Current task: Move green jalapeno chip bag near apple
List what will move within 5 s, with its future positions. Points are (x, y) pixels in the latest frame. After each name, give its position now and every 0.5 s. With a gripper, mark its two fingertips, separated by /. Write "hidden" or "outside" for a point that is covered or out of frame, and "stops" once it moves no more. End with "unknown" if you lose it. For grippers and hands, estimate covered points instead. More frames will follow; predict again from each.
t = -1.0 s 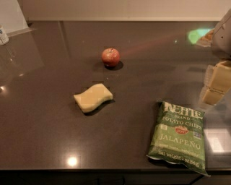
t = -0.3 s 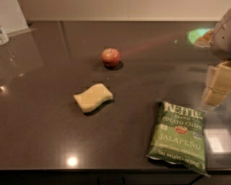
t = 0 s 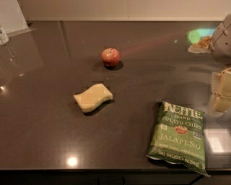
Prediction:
green jalapeno chip bag: (179, 137) (179, 137) (179, 137) (179, 137) (179, 137) (178, 132) (176, 128) (171, 118) (158, 95) (150, 77) (147, 68)
robot gripper: (188, 50)/(214, 116) (179, 67)/(222, 133) (173, 79)/(224, 143) (168, 89)/(222, 150) (163, 99)/(221, 157) (165, 105)/(210, 147) (166, 110)/(199, 137) (164, 107)/(185, 122) (157, 86)/(167, 96) (150, 68)/(159, 78) (148, 60)/(156, 69)

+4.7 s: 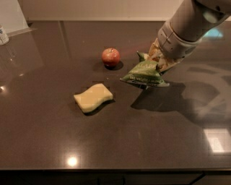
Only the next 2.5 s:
green jalapeno chip bag: (147, 71) (147, 67) (147, 63) (146, 61) (142, 62) (139, 64)
robot gripper: (148, 63)/(156, 72) (148, 59)/(156, 67) (148, 55)/(156, 63) (147, 53)/(155, 61) (143, 55)/(151, 63) (137, 56)/(148, 66)

